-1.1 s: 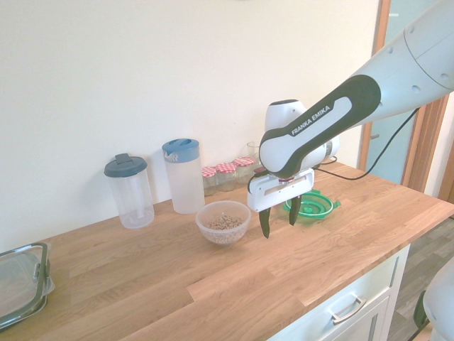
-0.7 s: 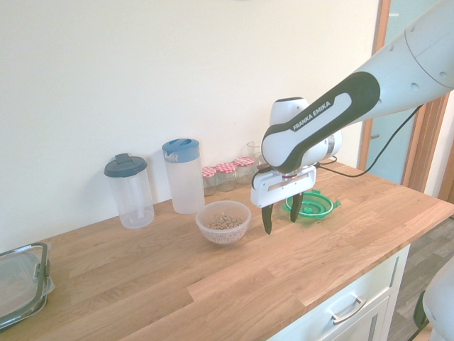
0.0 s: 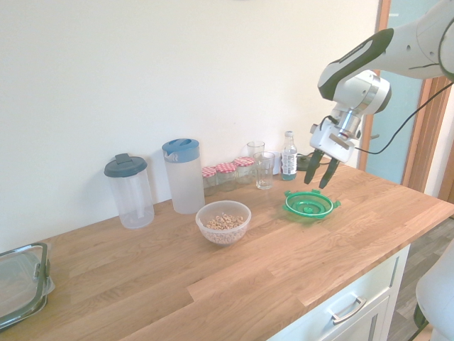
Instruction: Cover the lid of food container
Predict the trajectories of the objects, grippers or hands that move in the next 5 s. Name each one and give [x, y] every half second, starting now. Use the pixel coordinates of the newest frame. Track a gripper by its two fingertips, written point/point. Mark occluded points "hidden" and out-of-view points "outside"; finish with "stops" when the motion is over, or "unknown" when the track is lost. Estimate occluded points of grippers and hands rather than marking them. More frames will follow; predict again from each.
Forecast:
green plastic lid: [310, 205] [310, 205] [310, 205] [308, 205] [307, 205] [306, 207] [306, 206] [315, 192] [317, 176] [313, 159] [307, 145]
robot gripper: [306, 183]/[321, 188] [317, 185]/[330, 193] [313, 197]/[325, 205] [308, 196]/[321, 205] [309, 200]/[319, 207] [311, 206]/[317, 209] [315, 208]/[317, 209] [324, 193]/[326, 192] [325, 175]/[328, 173] [320, 153]/[322, 151] [312, 135]/[315, 132]

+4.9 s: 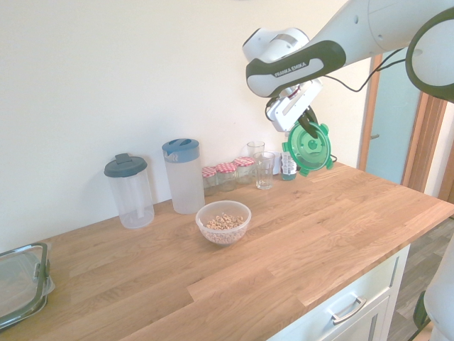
green plastic lid: [309, 147] [298, 142] [264, 155] [244, 174] [236, 186] [226, 194] [223, 200] [222, 202] [222, 212] stops
robot gripper: [316, 138]/[319, 134] [300, 130]/[305, 126] [260, 145]/[267, 139] [235, 167]/[240, 160] [223, 182]/[227, 175] [214, 192]/[218, 184] [210, 199]/[215, 191] [209, 202]/[212, 194] [209, 224]/[212, 193] [213, 226]/[220, 195] [211, 227]/[219, 193]

